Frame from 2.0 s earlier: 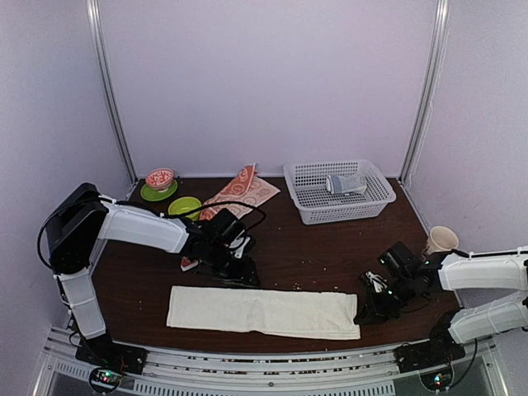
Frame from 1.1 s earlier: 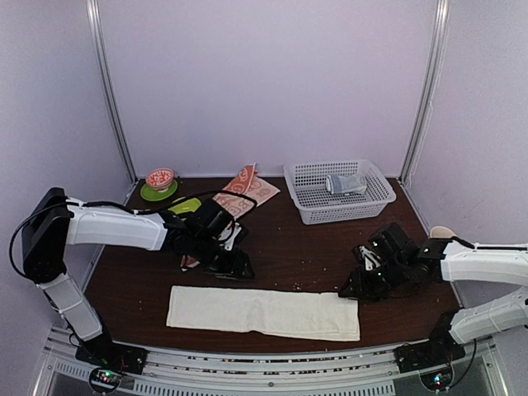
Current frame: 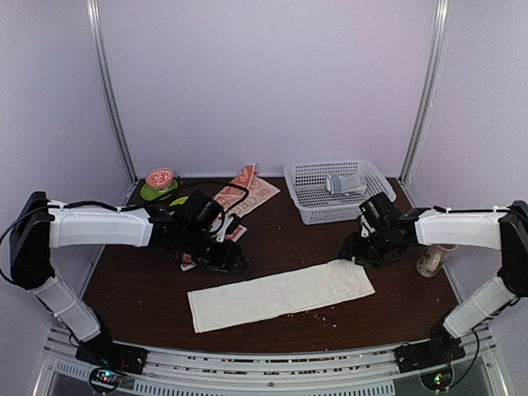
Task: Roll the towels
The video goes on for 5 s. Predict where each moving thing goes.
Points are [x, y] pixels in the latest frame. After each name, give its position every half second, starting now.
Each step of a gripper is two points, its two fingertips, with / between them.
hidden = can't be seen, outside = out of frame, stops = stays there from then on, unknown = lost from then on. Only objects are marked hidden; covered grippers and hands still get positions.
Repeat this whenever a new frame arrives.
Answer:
white towel: [280, 295] [280, 295] [280, 295] [280, 295] [280, 295] [282, 295] [290, 291] [276, 291] [258, 299] [253, 302] [250, 303]
robot's left gripper: [234, 267]/[247, 268] [275, 275]/[287, 277] [271, 282]/[282, 284] [269, 285]/[280, 287] [268, 287]/[279, 290] [268, 288]/[278, 290] [267, 286]/[277, 288] [241, 269]/[253, 271] [191, 269]/[203, 270] [180, 275]/[192, 276] [179, 278]/[190, 279]
robot's right gripper: [339, 257]/[354, 262] [363, 280]/[378, 286] [365, 277]/[376, 282] [362, 277]/[376, 282] [364, 284]/[377, 286] [368, 289]/[368, 290] [375, 270]/[375, 270] [336, 257]/[336, 257] [263, 286]/[263, 285] [238, 297]/[239, 296] [226, 300]/[226, 300]

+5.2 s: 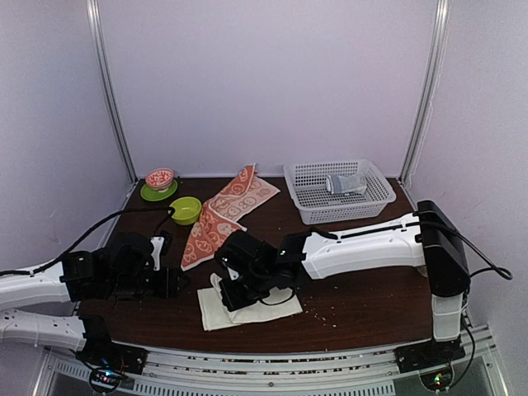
white towel: [249, 303] [246, 304] [245, 306] [245, 306] [245, 306] [244, 303] [239, 297] [235, 295] [231, 292] stops
robot's left gripper: [178, 280]/[190, 281] [179, 282]/[191, 282] [186, 282]/[199, 283] [199, 291]/[213, 292] [200, 296]/[211, 297] [206, 286]/[206, 286] [201, 280]/[201, 280] [196, 278]/[196, 278] [197, 277]/[198, 277] [185, 261]/[203, 260] [204, 289]/[214, 289]
robot's right gripper: [225, 303]/[225, 303] [204, 311]/[218, 306] [257, 281]/[273, 279] [270, 282]/[285, 281] [270, 278]/[286, 277] [270, 278]/[285, 277] [270, 284]/[285, 284] [272, 294]/[280, 294] [282, 296]/[293, 293] [269, 275]/[282, 274] [250, 275]/[260, 277]

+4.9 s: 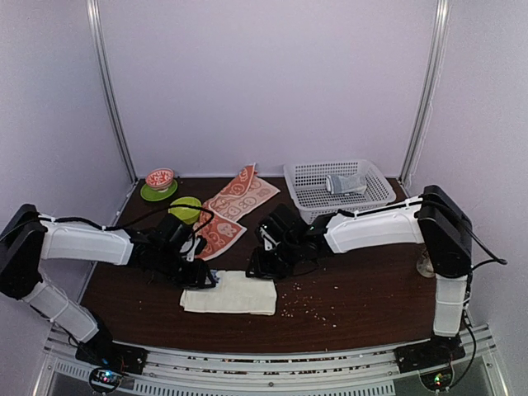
white towel: [229, 292] [230, 290] [230, 290] [253, 291] [282, 293] [292, 293] [293, 292] [289, 291] stops
robot's left gripper: [204, 285]/[215, 284] [206, 287]/[217, 286] [197, 266]/[214, 266] [193, 269]/[210, 268] [199, 270]/[216, 270] [244, 276]/[257, 278] [254, 289]/[258, 289] [247, 273]/[265, 275] [263, 242]/[296, 250] [275, 268]/[296, 272] [271, 272]/[284, 273]
robot's right gripper: [247, 275]/[257, 276] [260, 270]/[272, 274] [241, 284]/[253, 285] [269, 299]/[282, 299] [318, 295]/[331, 295] [334, 278]/[348, 280] [329, 270]/[342, 272] [346, 259]/[363, 259] [353, 249]/[381, 256] [352, 260]/[380, 265] [348, 261]/[376, 266]

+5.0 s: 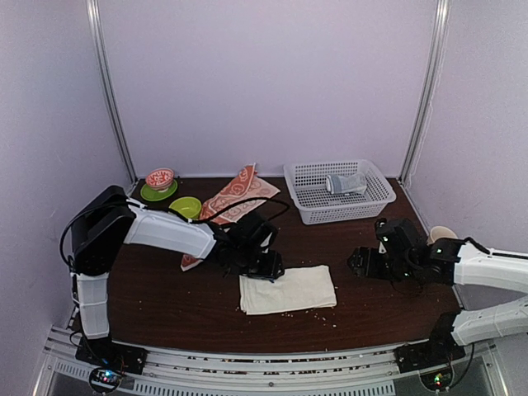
white towel: [288, 290] [288, 290] [290, 290] [293, 290] [298, 288] [298, 288] [298, 288] [299, 289] [297, 287] [293, 288] [289, 290]
robot's left gripper: [271, 272]/[284, 273] [274, 268]/[284, 269] [270, 280]/[277, 281] [270, 283]/[276, 284] [279, 283]/[284, 284] stops
robot's right gripper: [348, 262]/[376, 266] [334, 281]/[353, 285] [323, 294]/[336, 299] [336, 296]/[338, 296] [342, 287]/[353, 289] [340, 279]/[357, 283] [339, 286]/[352, 290] [346, 291]/[346, 291] [340, 277]/[340, 277] [320, 284]/[320, 284] [305, 296]/[305, 296]

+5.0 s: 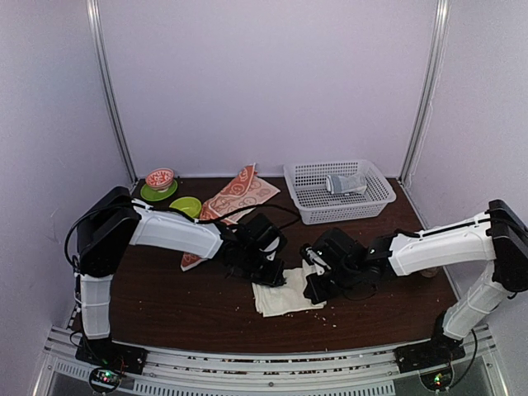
robot's left gripper: [279, 282]/[282, 283] [272, 281]/[284, 283] [274, 275]/[282, 276] [298, 273]/[300, 273] [294, 269]/[297, 268] [297, 270]/[299, 270] [296, 272]/[298, 272] stops
robot's right gripper: [305, 296]/[305, 296] [302, 302]/[302, 302] [300, 301]/[300, 301] [299, 300]/[299, 300] [293, 295]/[306, 293] [308, 283]/[318, 283] [313, 288]/[330, 287] [303, 293]/[309, 293] [304, 277]/[319, 279] [302, 280]/[316, 285] [314, 275]/[328, 282]

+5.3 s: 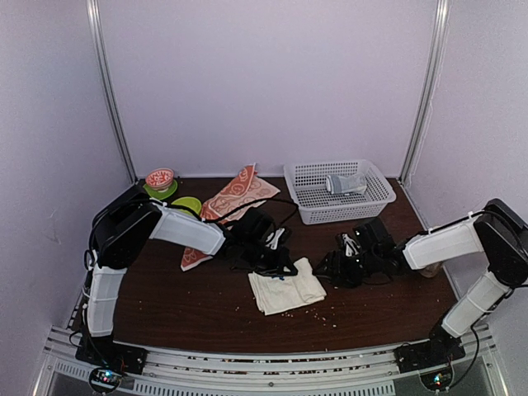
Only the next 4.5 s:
white towel: [286, 286] [286, 286] [286, 286] [286, 286] [290, 286] [297, 285] [300, 285] [297, 286] [293, 288] [288, 288]
robot's left gripper: [295, 273]/[295, 273] [295, 273]/[295, 273] [295, 273]/[295, 273] [295, 273]/[295, 273] [293, 275]/[295, 274] [279, 276]/[285, 275] [278, 279]/[282, 279] stops
robot's right gripper: [313, 273]/[328, 281] [310, 290]/[322, 296] [317, 287]/[332, 294] [304, 279]/[317, 286] [315, 285]/[317, 286] [326, 279]/[328, 278] [323, 275]/[325, 274] [314, 281]/[320, 278] [299, 285]/[313, 280] [291, 283]/[307, 279]

